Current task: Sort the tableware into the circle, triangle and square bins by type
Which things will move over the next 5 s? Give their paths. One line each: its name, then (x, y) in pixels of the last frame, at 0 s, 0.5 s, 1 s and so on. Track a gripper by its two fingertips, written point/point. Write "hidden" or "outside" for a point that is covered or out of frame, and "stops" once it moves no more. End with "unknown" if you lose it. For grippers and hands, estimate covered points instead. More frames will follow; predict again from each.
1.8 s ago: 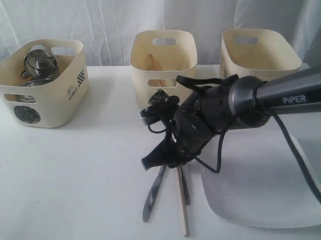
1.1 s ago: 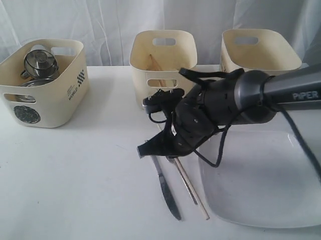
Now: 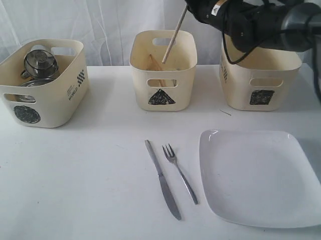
wooden chopstick: (179, 25) (165, 83) hidden hidden hidden hidden hidden hidden (167, 84) stops
metal table knife: (163, 180) (163, 180) (163, 180) (163, 180) (163, 180) (163, 180) (163, 180) (164, 180) (160, 193) (149, 134) (162, 83)
metal fork: (181, 173) (181, 173) (181, 173) (181, 173) (181, 173) (181, 173) (181, 173) (183, 171) (184, 166) stops
robot's right gripper: outside/(189, 1) (169, 35)/(177, 36) (158, 136)/(167, 130) (150, 156)/(162, 146) (150, 167)/(164, 154) (147, 176)/(161, 163) (145, 176)/(160, 165) (149, 173)/(153, 170) (149, 179)/(153, 178) (144, 118)/(148, 120) (159, 68)/(163, 70)

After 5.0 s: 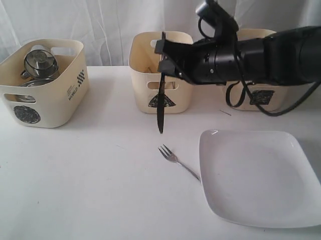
metal table knife: (162, 83) (172, 45) hidden hidden hidden hidden hidden hidden hidden hidden hidden
metal fork: (184, 166) (184, 166) (184, 166) (184, 166) (184, 166) (184, 166) (184, 166) (184, 167) (168, 153) (146, 130) (154, 92)
robot's right gripper: (159, 68)/(163, 70) (172, 31)/(176, 33) (167, 19)/(170, 22) (158, 33)/(167, 35) (179, 103)/(189, 97) (177, 181)/(184, 162) (174, 168)/(184, 152) (179, 177)/(188, 162) (160, 181)/(162, 179) (145, 131)/(147, 130) (174, 51)/(176, 52)

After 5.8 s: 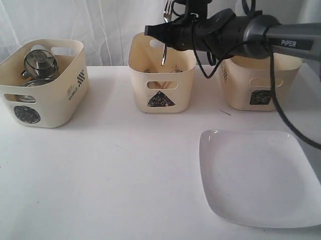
metal fork: (166, 32) (163, 83) (167, 83) stops
white square plate: (260, 178) (260, 178) (260, 178) (260, 178) (260, 178) (260, 178) (260, 177) (259, 174) (260, 161) (274, 112) (286, 40)
robot's right gripper: (164, 39)/(166, 39) (150, 48)/(160, 47) (205, 114)/(216, 105) (223, 221)/(238, 187) outside/(221, 211) (211, 237)/(222, 206) (215, 221)/(224, 194) (214, 213)/(219, 204) (233, 181)/(235, 179) (257, 126)/(260, 124) outside

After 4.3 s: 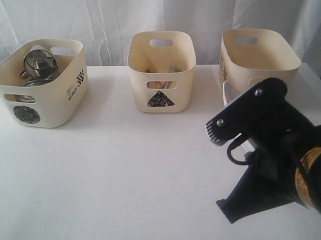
white square plate: (262, 145) (293, 62) (275, 7) (263, 31) (251, 48) (244, 59) (243, 61) stops
robot's right gripper: (251, 158)/(254, 156) (269, 49)/(273, 47) outside (223, 15)/(225, 14) (218, 28)/(220, 27) (221, 22)/(230, 17) (261, 52)/(261, 51) (279, 116)/(279, 115) (299, 117)/(299, 117) (298, 157)/(298, 157) outside

